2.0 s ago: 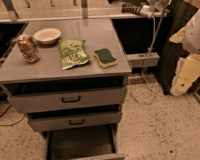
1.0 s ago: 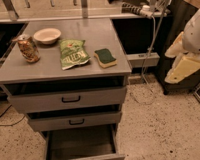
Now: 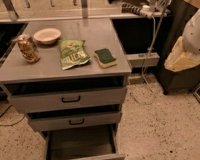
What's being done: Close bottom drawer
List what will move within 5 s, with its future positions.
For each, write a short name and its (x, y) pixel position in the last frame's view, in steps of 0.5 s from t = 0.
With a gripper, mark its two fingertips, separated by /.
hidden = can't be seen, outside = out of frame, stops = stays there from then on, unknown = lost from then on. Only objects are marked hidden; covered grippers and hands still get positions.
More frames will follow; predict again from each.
robot gripper with yellow fingers: (165, 65)/(166, 68) (157, 77)/(158, 80) (146, 94)/(148, 97) (138, 109)/(139, 112) (136, 116)/(137, 119) (128, 131)/(130, 134) (125, 137)/(126, 140) (122, 146)/(124, 149) (119, 156)/(120, 159) (119, 158)/(120, 159) (118, 159)/(119, 159)

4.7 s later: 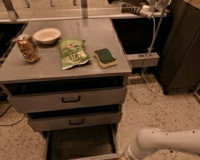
robot gripper with yellow fingers: (118, 158)/(120, 159) (117, 159)/(119, 159) (117, 159)/(118, 159) (116, 159)/(117, 159) (115, 159)/(116, 159) (113, 159)/(115, 159) (111, 159)/(112, 159) stops

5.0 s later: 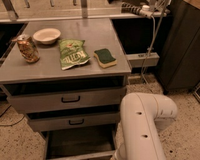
robot gripper with yellow fingers: (110, 159)/(111, 159) (110, 157)/(111, 159) (110, 155)/(111, 158) (111, 154)/(109, 158) (112, 152)/(106, 159) (115, 149)/(105, 159) (114, 149)/(105, 159) (112, 152)/(108, 159) (110, 153)/(111, 155) (110, 150)/(110, 152) (110, 148)/(110, 150)

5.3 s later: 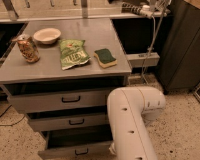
gray drawer with black handle: (80, 141) (80, 140) (79, 138) (79, 137) (79, 136) (79, 136) stops
robot gripper with yellow fingers: (110, 148)/(110, 150) (112, 144)/(107, 152) (113, 141)/(104, 155) (114, 140)/(103, 156) (112, 142)/(106, 153) (111, 145)/(108, 150) (110, 144)/(110, 147) (110, 143)/(110, 145) (110, 142)/(111, 144) (109, 139)/(110, 141) (108, 137)/(108, 139)

